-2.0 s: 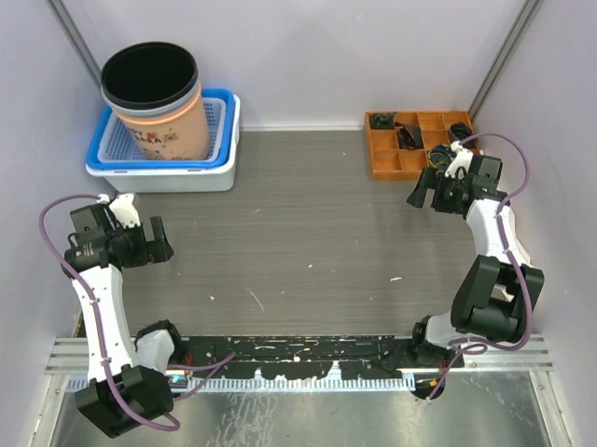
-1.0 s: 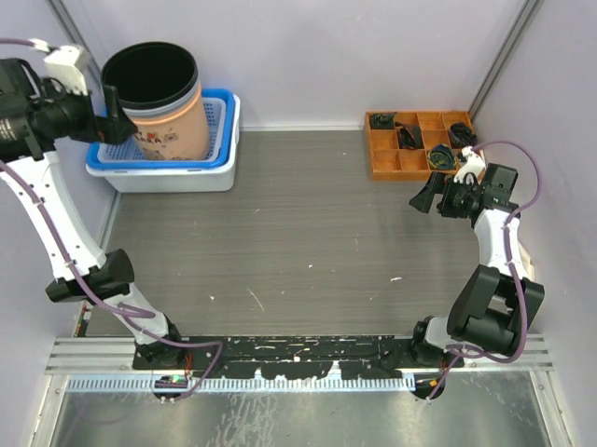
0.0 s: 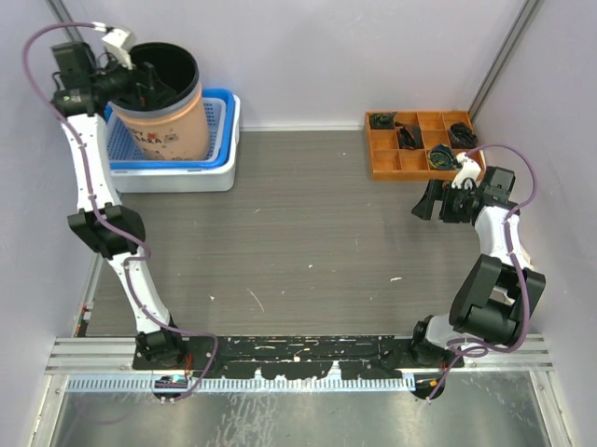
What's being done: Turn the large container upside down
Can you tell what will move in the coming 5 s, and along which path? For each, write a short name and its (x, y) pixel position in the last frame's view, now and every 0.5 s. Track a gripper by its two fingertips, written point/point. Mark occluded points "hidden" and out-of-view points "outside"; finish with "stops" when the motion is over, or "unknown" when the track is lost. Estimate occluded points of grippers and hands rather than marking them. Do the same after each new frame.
robot's left gripper: (152, 79)/(176, 92) (167, 85)/(191, 103) (165, 76)/(191, 98) (171, 63)/(197, 88) (169, 71)/(194, 92) (176, 79)/(192, 93) (187, 89)/(188, 90) (183, 88)/(184, 89) (174, 66)/(175, 68) (174, 76)/(188, 88) (177, 78)/(191, 88)

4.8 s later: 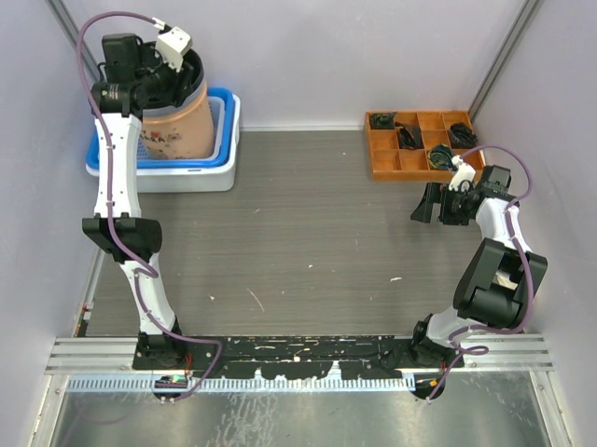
black bucket: (165, 98) (165, 97) (164, 96) (157, 88) (134, 63) (132, 83) (177, 192) (191, 266) (188, 271) stops
robot's left gripper: (177, 79)/(191, 89) (181, 82)/(190, 88) (183, 84)/(189, 89) (188, 88)/(189, 89) (166, 60)/(167, 61) (134, 43)/(135, 44) (190, 91)/(190, 91) (250, 154)/(252, 156) (136, 151)/(155, 148) (142, 196)/(161, 194) (146, 224)/(160, 225)
robot's right gripper: (412, 216)/(437, 218) (412, 216)/(437, 218) (412, 216)/(437, 218) (413, 216)/(438, 218) (413, 217)/(438, 218) (414, 217)/(440, 218) (416, 217)/(443, 219) (405, 215)/(429, 215) (393, 224)/(416, 221) (388, 229)/(411, 225) (388, 229)/(411, 225)

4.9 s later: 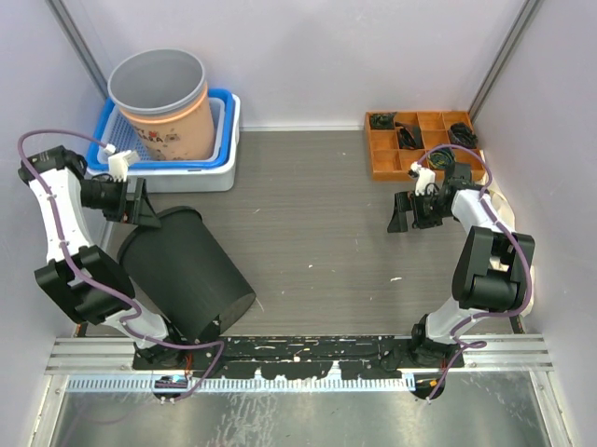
black bucket: (186, 273) (192, 276) (234, 288) (260, 276) (293, 246) (315, 221) (308, 218) (301, 220) (308, 229) (319, 233) (349, 221)
robot's left gripper: (144, 222)/(161, 224) (166, 228)/(167, 228) (243, 234)/(243, 235) (300, 228)/(301, 227) (310, 197)/(311, 195) (313, 196)/(314, 195) (307, 194)/(315, 176) (286, 174)/(310, 181) (244, 74)/(276, 101) (55, 86)/(107, 96) (132, 96)/(162, 112)
robot's right gripper: (388, 229)/(411, 225) (389, 230)/(412, 225) (390, 231)/(414, 227) (391, 233)/(415, 230) (390, 237)/(414, 234) (388, 238)/(412, 234) (386, 238)/(410, 233) (387, 236)/(411, 231) (372, 116)/(408, 88) (200, 239)/(205, 202) (254, 234)/(260, 206)

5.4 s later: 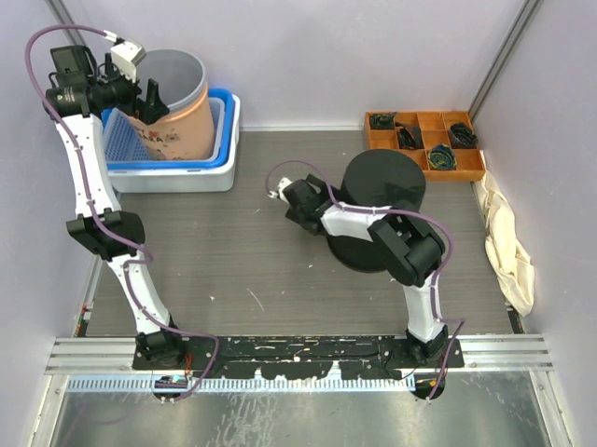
black bucket: (376, 210) (394, 216) (399, 217) (400, 217) (403, 217) (406, 218) (407, 218) (407, 218) (408, 218) (424, 226) (456, 237)
grey bucket: (163, 103) (163, 103) (163, 103) (163, 103) (160, 103) (156, 103) (156, 98) (141, 85) (118, 66) (120, 46) (196, 82)
orange capybara bucket: (167, 111) (167, 110) (167, 111) (166, 111) (164, 112) (161, 113) (160, 111) (154, 106) (146, 108) (157, 110) (165, 110)
robot's left gripper: (142, 91)/(168, 109) (165, 105)/(179, 119) (162, 108)/(182, 132) (158, 91)/(176, 110) (163, 97)/(178, 114) (168, 106)/(174, 111) (171, 110)/(172, 111) (160, 93)/(161, 94) (146, 79)/(147, 80) (140, 62)/(141, 63) (158, 79)/(159, 81)
robot's right gripper: (316, 215)/(331, 191) (331, 222)/(348, 199) (334, 220)/(352, 198) (333, 218)/(351, 196) (345, 210)/(366, 191) (348, 209)/(370, 190) (348, 209)/(370, 190) (349, 208)/(371, 190) (349, 208)/(371, 189) (373, 211)/(393, 192) (414, 224)/(438, 206)

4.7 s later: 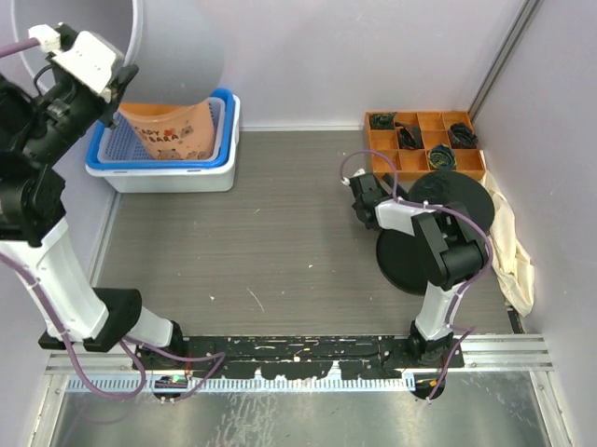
black bucket: (436, 232) (470, 241) (480, 245) (492, 251) (493, 256) stops
grey bucket: (126, 39) (242, 111) (284, 154) (303, 181) (307, 204) (292, 204) (280, 230) (277, 240) (281, 245) (282, 245) (299, 233)
robot's left gripper: (131, 61)/(133, 62) (192, 97)/(193, 98) (235, 110)/(234, 109) (248, 148)/(247, 147) (255, 174)/(254, 173) (230, 192)/(230, 191) (248, 234)/(248, 216) (239, 238)/(253, 218) (224, 222)/(252, 218) (180, 171)/(214, 182) (99, 81)/(148, 97)
robot's right gripper: (388, 219)/(409, 200) (423, 225)/(451, 211) (398, 221)/(426, 212) (415, 221)/(444, 217) (417, 226)/(446, 224) (417, 224)/(447, 223) (416, 223)/(446, 223) (374, 202)/(398, 180) (354, 203)/(366, 160) (237, 313)/(220, 270) (217, 259)/(218, 229)

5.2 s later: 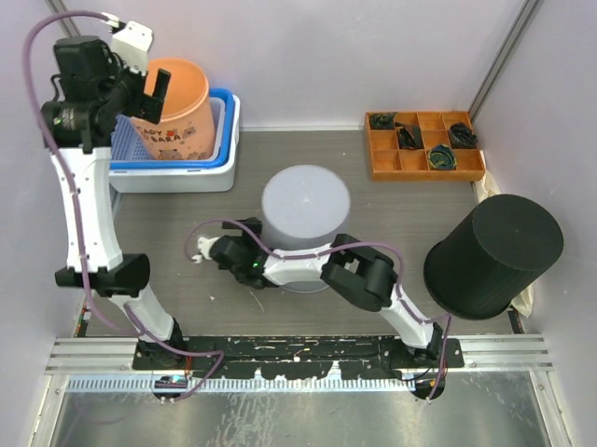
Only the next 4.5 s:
black bucket: (493, 256) (496, 257) (503, 266) (509, 275) stops
grey bucket: (305, 229) (376, 219) (420, 209) (443, 197) (455, 194) (465, 191) (469, 190) (474, 188) (484, 186) (491, 185)
orange capybara bucket: (167, 111) (168, 111) (173, 109) (172, 109) (166, 111) (162, 94) (149, 63) (201, 115) (283, 168) (313, 178)
robot's left gripper: (116, 83)/(159, 101) (128, 105)/(162, 122) (141, 105)/(168, 129) (160, 96)/(180, 127) (169, 109)/(177, 128) (171, 137)/(172, 139) (177, 102)/(178, 104) (198, 154)/(200, 156) (257, 149)/(256, 148) (269, 151)/(268, 150)
robot's right gripper: (247, 246)/(250, 219) (324, 228)/(332, 203) (355, 225)/(366, 200) (375, 228)/(390, 204) (385, 234)/(400, 209) (400, 236)/(418, 211) (402, 235)/(422, 211) (403, 222)/(432, 204) (434, 182)/(472, 175) (424, 192)/(459, 187)

